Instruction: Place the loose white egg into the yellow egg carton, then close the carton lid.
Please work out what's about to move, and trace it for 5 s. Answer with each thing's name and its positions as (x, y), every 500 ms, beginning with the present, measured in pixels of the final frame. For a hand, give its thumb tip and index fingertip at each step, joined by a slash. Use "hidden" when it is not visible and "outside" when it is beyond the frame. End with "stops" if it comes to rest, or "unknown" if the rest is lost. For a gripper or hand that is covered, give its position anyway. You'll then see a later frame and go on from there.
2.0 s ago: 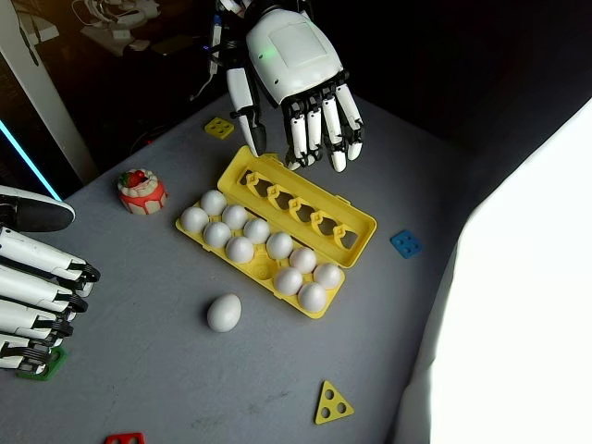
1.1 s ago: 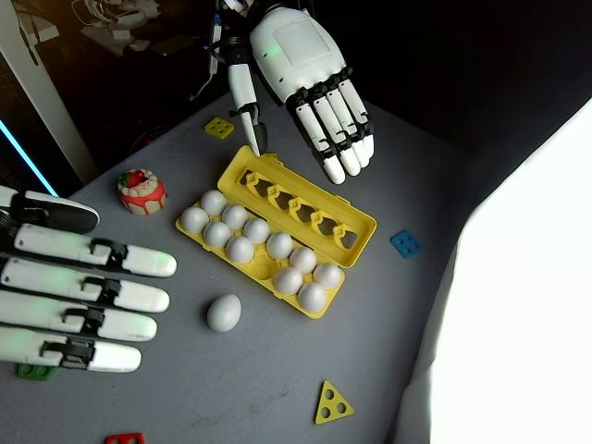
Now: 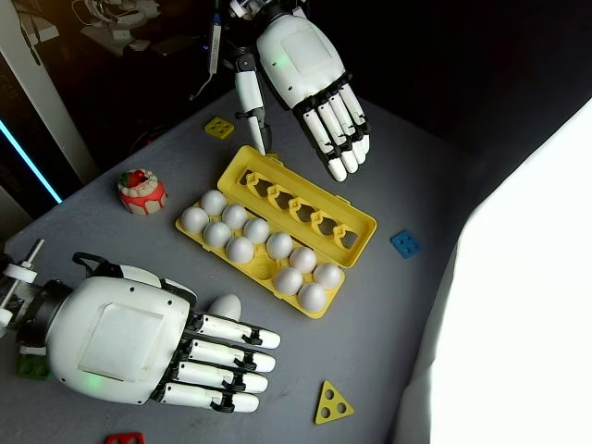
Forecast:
white egg: (224, 313) hidden (224, 313) (224, 313) (226, 313) (230, 314) (228, 314) (226, 314) (226, 312) (249, 281) (265, 257)
left robot hand: (195, 300)/(278, 340) (215, 292)/(290, 323) (214, 296)/(284, 322) (211, 296)/(280, 320) (209, 299)/(277, 326) (213, 298)/(278, 323) (214, 297)/(270, 322) (216, 296)/(262, 322) (218, 295)/(259, 321) (240, 262)/(280, 289) (256, 239)/(293, 264)
right robot hand: (264, 154)/(341, 179) (262, 153)/(339, 179) (260, 154)/(337, 181) (256, 153)/(339, 181) (265, 148)/(351, 173) (270, 146)/(358, 168) (270, 146)/(358, 169) (270, 146)/(358, 169) (271, 147)/(358, 169) (267, 149)/(354, 171) (263, 151)/(345, 176)

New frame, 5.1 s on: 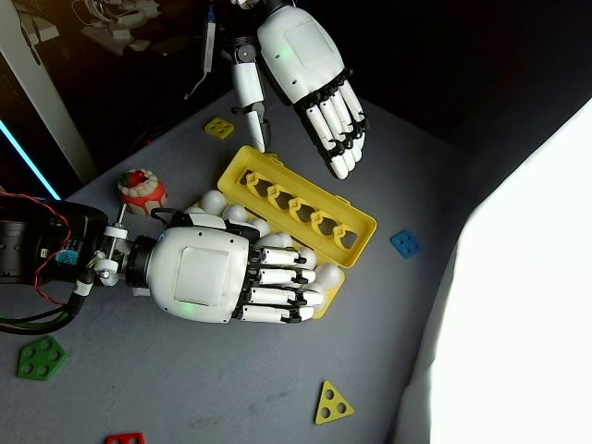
white egg: (267, 253) (265, 253) (267, 251) (273, 250) hidden (263, 265) stops
left robot hand: (258, 235)/(295, 260) (257, 236)/(292, 263) (260, 235)/(293, 261) (265, 231)/(300, 261) (265, 225)/(315, 262) (240, 218)/(315, 281) (161, 216)/(237, 296) (95, 242)/(173, 327) (91, 227)/(171, 302) (88, 211)/(169, 278) (87, 202)/(170, 266)
right robot hand: (263, 152)/(343, 178) (269, 152)/(351, 176) (268, 152)/(351, 175) (268, 152)/(352, 175) (269, 152)/(352, 175) (278, 153)/(359, 176) (285, 160)/(351, 180) (298, 165)/(342, 181) (303, 170)/(342, 186) (309, 176)/(342, 191) (312, 178)/(340, 190)

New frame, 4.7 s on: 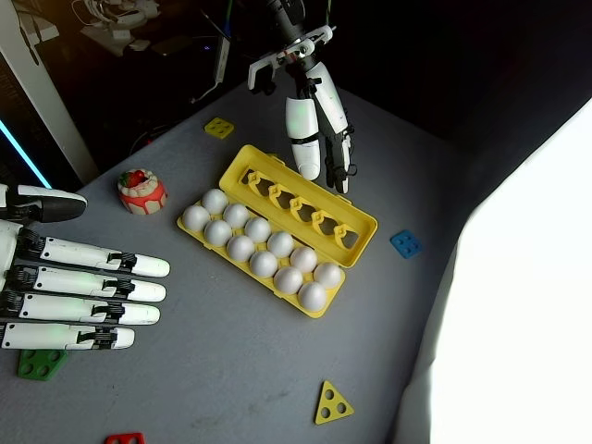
white egg: (264, 265) (264, 265) (264, 265) (263, 265) (254, 272) (247, 278) hidden hidden hidden hidden hidden
yellow egg carton: (277, 230) (277, 230) (277, 230) (277, 231) (272, 240) (266, 250) (258, 258) (252, 264) stops
left robot hand: (86, 204)/(168, 268) (87, 201)/(171, 265) (88, 201)/(172, 262) (88, 200)/(172, 261) (88, 200)/(172, 261) (88, 200)/(172, 261) (87, 198)/(171, 260) (87, 197)/(172, 260) (88, 198)/(171, 261) (87, 198)/(164, 265) (88, 200)/(114, 265)
right robot hand: (311, 179)/(342, 192) (313, 178)/(339, 189) (306, 182)/(326, 192) (302, 185)/(319, 194) (296, 183)/(319, 202) (259, 184)/(296, 213) (182, 190)/(237, 227) (133, 195)/(201, 236) (125, 192)/(201, 237) (195, 170)/(277, 215) (213, 160)/(261, 176)

